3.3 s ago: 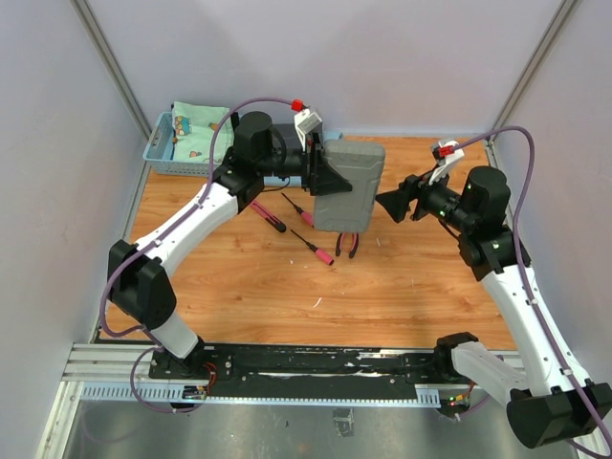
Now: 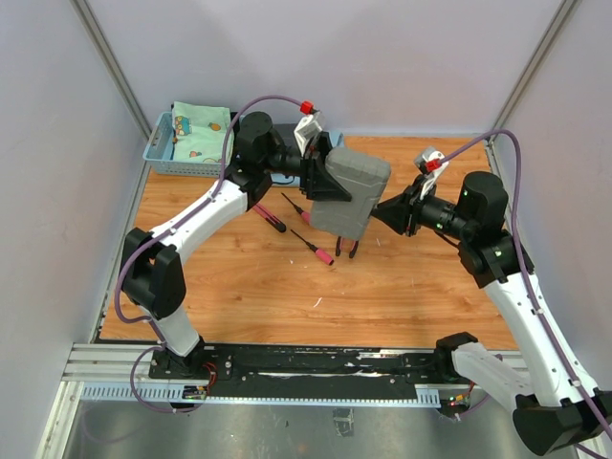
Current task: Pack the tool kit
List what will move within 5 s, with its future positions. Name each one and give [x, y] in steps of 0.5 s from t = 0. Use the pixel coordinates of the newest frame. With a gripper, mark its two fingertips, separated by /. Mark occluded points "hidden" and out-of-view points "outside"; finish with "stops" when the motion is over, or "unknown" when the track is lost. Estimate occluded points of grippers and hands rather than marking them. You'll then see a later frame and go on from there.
grey plastic tool case: [350, 193] [354, 192] [359, 191] [364, 190] [365, 235] [353, 239] [352, 228] [351, 215] [351, 202] [351, 194] [349, 208]
robot's left gripper: [357, 187]/[352, 200] [360, 185]/[357, 198] [363, 185]/[360, 198] [366, 184]/[364, 197] [369, 224]/[359, 235] [358, 230]/[347, 240] [360, 215]/[349, 224] [364, 147]/[353, 166] [359, 157]/[363, 175] [347, 185]/[345, 209] [348, 202]/[342, 225]
robot's right gripper: [373, 207]/[377, 204] [382, 201]/[385, 199] [388, 198]/[391, 196] [394, 195]/[397, 194] [426, 182]/[428, 182] [410, 185]/[448, 179] [381, 201]/[409, 184] [378, 199]/[405, 183] [386, 196]/[416, 170] [378, 216]/[399, 180] [370, 227]/[383, 189]

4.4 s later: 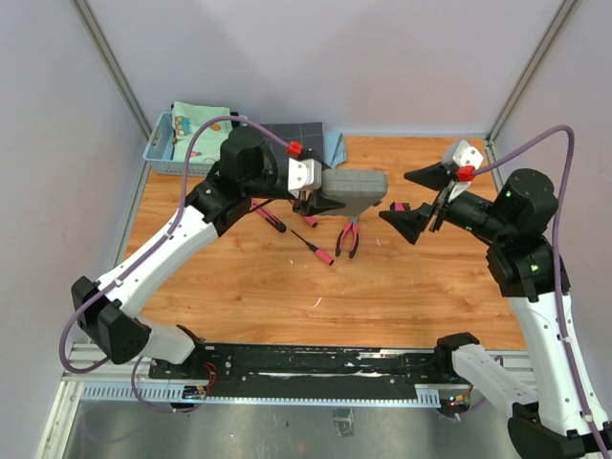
grey plastic tool case: [351, 191] [349, 205] [350, 212] [359, 218] [368, 222] [379, 247] [384, 254] [384, 262] [385, 262] [385, 253] [385, 257]
robot's left gripper: [347, 182]/[346, 205] [348, 201]/[342, 224] [352, 206]/[345, 228] [350, 197]/[347, 237] [334, 181]/[341, 221] [331, 178]/[340, 219] [331, 180]/[339, 220] [331, 183]/[338, 223] [331, 186]/[338, 226] [339, 197]/[344, 236] [345, 205]/[350, 242]
robot's right gripper: [380, 211]/[403, 175] [373, 225]/[388, 188] [359, 224]/[366, 198] [361, 208]/[370, 191] [366, 206]/[378, 196] [372, 221]/[387, 219] [375, 223]/[391, 222] [373, 231]/[389, 230] [373, 233]/[389, 233] [375, 224]/[391, 223] [373, 228]/[389, 228]

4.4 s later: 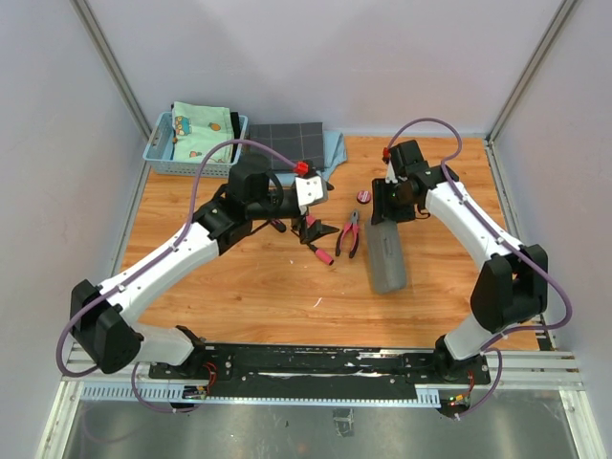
grey plastic tool case: [385, 252] [385, 257] [384, 256] [381, 249] [380, 246] [381, 246] [379, 248] [372, 247] [369, 247] stops
robot's left gripper: [334, 190]/[340, 229] [344, 203]/[348, 241] [347, 208]/[353, 244] [339, 207]/[348, 240] [258, 186]/[281, 198] [251, 184]/[276, 197] [256, 188]/[279, 202] [298, 209]/[315, 227] [331, 216]/[346, 227] [351, 234]/[362, 248] [350, 242]/[360, 257]
robot's right gripper: [374, 222]/[390, 222] [374, 229]/[389, 228] [371, 224]/[387, 223] [370, 223]/[386, 223] [367, 207]/[383, 206] [362, 220]/[393, 218] [362, 222]/[393, 220] [353, 218]/[383, 218] [348, 217]/[377, 218] [348, 220]/[377, 222] [354, 232]/[383, 234]

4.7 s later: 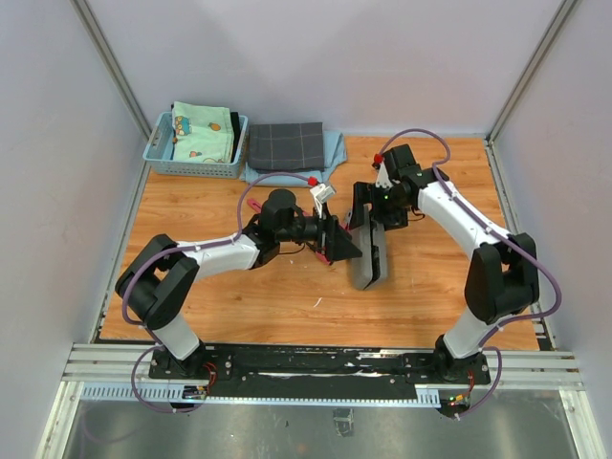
grey plastic tool case: [367, 249] [362, 250] [362, 254] [366, 256] [367, 257] [366, 258] [370, 258] [373, 256] stops
robot's left gripper: [352, 239]/[362, 253] [348, 244]/[358, 260] [332, 238]/[345, 255] [329, 240]/[344, 256] [328, 241]/[343, 257] [329, 243]/[343, 258] [331, 245]/[344, 261] [342, 231]/[356, 246] [350, 224]/[363, 239] [331, 219]/[345, 242] [316, 225]/[332, 247]
robot's right gripper: [350, 227]/[380, 229] [356, 231]/[386, 233] [368, 243]/[398, 245] [378, 245]/[410, 248] [387, 250]/[420, 252] [388, 257]/[418, 259] [397, 257]/[418, 259] [405, 269]/[420, 270] [405, 254]/[440, 256] [392, 224]/[416, 213] [373, 224]/[382, 218]

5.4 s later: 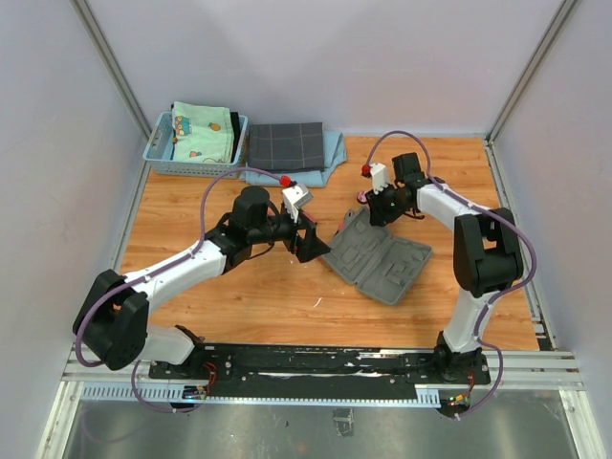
grey plastic tool case: [377, 257] [369, 255] [377, 242] [407, 253] [409, 261] [409, 263] [408, 264] [404, 264] [399, 264] [395, 264] [394, 265]
robot's right gripper: [371, 223]/[375, 219] [375, 219]/[376, 218] [404, 208]/[405, 208] [457, 242]/[458, 243] [454, 275]/[456, 276] [447, 241]/[466, 260] [433, 228]/[455, 226] [433, 248]/[451, 241] [437, 250]/[441, 248] [433, 264]/[442, 265] [433, 214]/[458, 219]

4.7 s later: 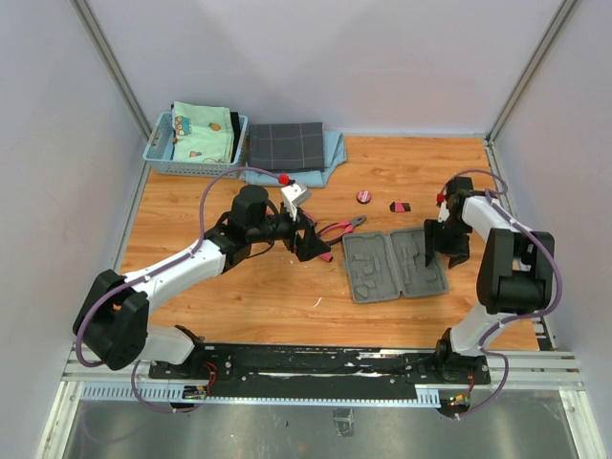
pink-handled pliers: [340, 230] [340, 230] [340, 230] [340, 230] [340, 230] [339, 230] [344, 217] [376, 187] [390, 231] [393, 233] [395, 234]
robot's left gripper: [315, 226]/[330, 247] [312, 224]/[329, 243] [308, 211]/[327, 229] [328, 201]/[337, 213] [329, 214]/[336, 226] [340, 224]/[342, 229] [331, 212]/[332, 213] [388, 192]/[390, 192] [386, 233]/[388, 233] [390, 233]/[391, 233] [391, 240]/[392, 240]
robot's right gripper: [428, 264]/[448, 266] [419, 194]/[440, 200] [371, 208]/[391, 211] [397, 200]/[423, 205] [414, 220]/[440, 226] [422, 227]/[450, 234] [430, 228]/[459, 237] [457, 252]/[486, 263] [457, 268]/[485, 276] [451, 269]/[477, 277] [433, 264]/[458, 272]

